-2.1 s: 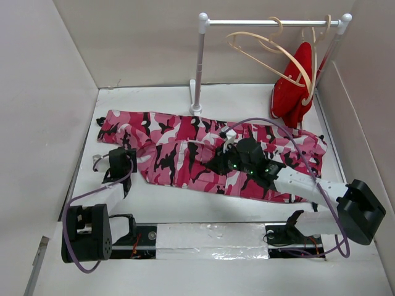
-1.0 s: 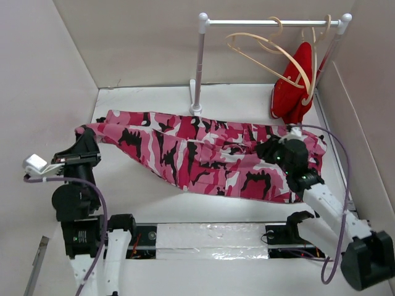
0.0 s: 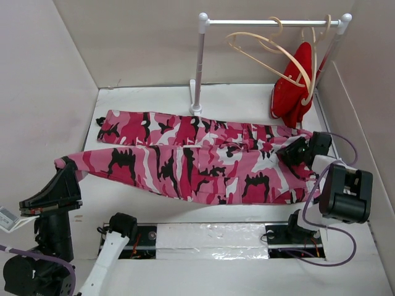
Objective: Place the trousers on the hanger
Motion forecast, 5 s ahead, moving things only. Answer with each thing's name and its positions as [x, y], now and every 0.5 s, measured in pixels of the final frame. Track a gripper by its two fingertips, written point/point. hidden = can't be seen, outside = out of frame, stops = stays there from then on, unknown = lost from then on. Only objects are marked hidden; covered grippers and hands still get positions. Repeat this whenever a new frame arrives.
pink camouflage trousers: [206, 158] [214, 160] [214, 160] [212, 160] [211, 160] [211, 160] stops
robot's left gripper: [68, 160]/[71, 160] [98, 156]/[100, 156] [105, 154]/[107, 154] [104, 154]/[106, 154] [106, 153]/[108, 153] [107, 153]/[110, 153] [109, 153]/[111, 153] [109, 155]/[112, 154] [112, 155]/[114, 155] [113, 155]/[115, 155] [109, 155]/[111, 155]
robot's right gripper: [278, 150]/[280, 154] [302, 156]/[302, 156] [309, 160]/[315, 172] [303, 156]/[303, 156] [304, 135]/[312, 148] [307, 164]/[312, 177] [296, 174]/[303, 188] [300, 170]/[300, 170] [312, 151]/[320, 164] [310, 175]/[314, 189] [313, 182]/[313, 182]

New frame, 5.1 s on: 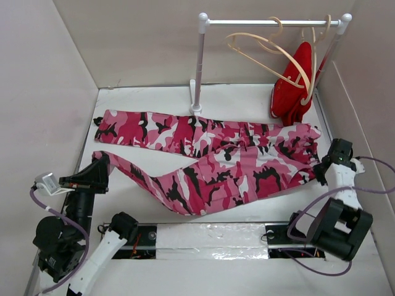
pink camouflage trousers: [215, 160] [221, 161] [218, 164] [214, 155] [214, 148] [219, 144] stops
robot's left gripper: [104, 155]/[106, 155] [78, 151]/[80, 150] [80, 145]/[82, 142] [92, 123]/[94, 120] [75, 122]/[76, 120] [82, 114]/[83, 112] [95, 112]/[96, 110] [97, 111]/[100, 108] [94, 120]/[104, 110] [99, 141]/[108, 128] [110, 148]/[119, 136]
robot's right gripper: [319, 177]/[319, 177] [343, 162]/[343, 162] [334, 168]/[334, 168] [325, 158]/[325, 158] [324, 146]/[324, 146] [326, 138]/[326, 138] [325, 126]/[325, 126] [317, 122]/[317, 123] [319, 107]/[324, 123] [296, 139]/[296, 139] [284, 149]/[292, 160]

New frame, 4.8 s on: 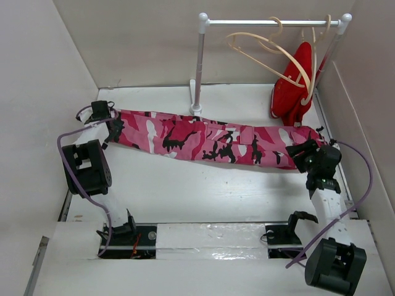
pink camouflage trousers: [220, 141] [220, 141] [219, 142] [215, 155] [208, 158] [198, 158] [189, 158] [192, 157] [199, 156] [206, 155] [189, 162]
robot's left gripper: [106, 145]/[116, 131] [113, 146]/[119, 137] [116, 141]/[117, 140] [103, 162]/[105, 159] [129, 135]/[134, 131] [194, 154]/[196, 154] [183, 169]/[185, 168] [188, 178]/[190, 178] [215, 180]/[217, 180] [223, 167]/[234, 167] [139, 129]/[148, 125]
robot's right gripper: [286, 147]/[292, 155] [293, 154]/[299, 167] [296, 163]/[296, 163] [300, 165]/[300, 167] [312, 165]/[314, 184] [320, 168]/[320, 171] [285, 148]/[285, 148] [264, 123]/[264, 123] [275, 104]/[275, 104] [261, 100]/[261, 100] [185, 102]/[185, 102]

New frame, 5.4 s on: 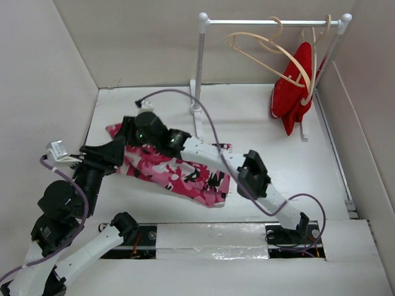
pink camouflage trousers: [175, 168] [168, 168] [167, 168] [167, 167] [171, 165] [174, 166] stops
beige clothes hanger: [270, 54] [270, 54] [270, 54] [270, 54] [270, 54] [270, 54] [270, 54] [272, 56] [273, 58] [273, 78] [259, 127]
robot's left gripper: [115, 141]/[125, 136] [131, 145]/[143, 138] [189, 150]/[203, 149] [186, 161]/[198, 160] [174, 168]/[185, 165] [190, 144]/[192, 144] [190, 149]/[196, 150] [191, 149]/[197, 150] [191, 149]/[197, 150] [188, 149]/[199, 151] [207, 137]/[220, 139]
robot's right gripper: [116, 136]/[125, 136] [160, 146]/[160, 146] [217, 190]/[222, 190] [223, 189]/[225, 190] [234, 174]/[245, 178] [278, 84]/[278, 84] [282, 60]/[299, 64] [280, 69]/[294, 71] [270, 70]/[272, 70] [273, 79]/[275, 79] [260, 129]/[262, 129]

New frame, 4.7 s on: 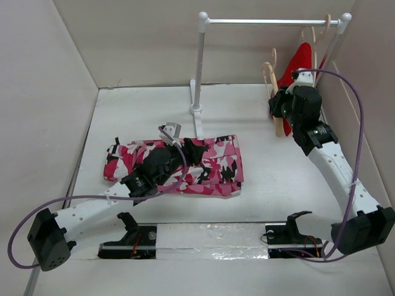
pink camouflage trousers: [176, 166] [176, 166] [176, 166] [176, 166] [176, 166] [176, 166] [176, 166] [176, 166] [176, 166] [179, 165] [195, 163]
beige clothes hanger: [273, 92] [261, 146] [259, 155] [257, 158] [255, 162] [256, 163] [237, 170] [235, 170] [235, 170] [232, 170] [222, 171]
robot's left gripper: [192, 144]/[204, 146] [224, 136]/[237, 138] [244, 135]/[258, 137] [248, 133]/[256, 133] [247, 131]/[252, 131] [247, 129]/[249, 129] [226, 145]/[228, 144] [222, 144]/[224, 143] [221, 144]/[223, 143] [218, 146]/[220, 145] [204, 148]/[206, 147]
robot's right gripper: [271, 99]/[273, 99] [253, 157]/[255, 157] [250, 164]/[251, 164] [247, 166]/[248, 166] [243, 171]/[244, 171] [243, 173]/[244, 173] [243, 166]/[247, 166] [238, 164]/[243, 165] [232, 161]/[238, 162] [232, 162]/[232, 162] [248, 152]/[248, 152]

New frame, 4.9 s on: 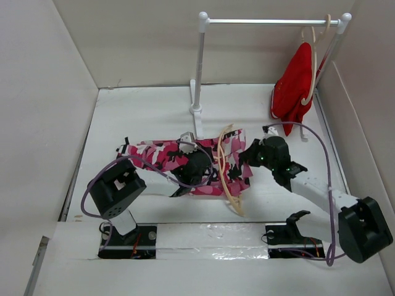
pink camouflage trousers: [187, 164] [216, 160] [215, 161] [213, 162] [216, 160] [222, 155] [225, 139] [235, 126] [241, 110] [247, 95] [253, 86]
beige clothes hanger: [226, 170] [210, 173] [208, 171] [205, 168] [210, 161] [218, 151] [230, 133] [239, 112] [246, 92] [252, 73] [258, 60]
robot's left gripper: [208, 147]/[210, 147] [192, 151]/[194, 150] [191, 148]/[194, 147] [197, 140]/[200, 140] [204, 125]/[206, 125] [220, 118]/[223, 118] [222, 79]/[241, 78] [176, 103]/[193, 102] [173, 152]/[186, 152] [170, 163]/[182, 162] [173, 164]/[184, 163]
robot's right gripper: [240, 154]/[240, 154] [270, 146]/[270, 146] [268, 152]/[268, 152] [252, 144]/[263, 146] [205, 172]/[217, 169] [199, 166]/[199, 166] [206, 144]/[206, 144] [220, 112]/[220, 112] [233, 71]/[233, 71] [235, 67]/[235, 67] [241, 59]/[241, 59]

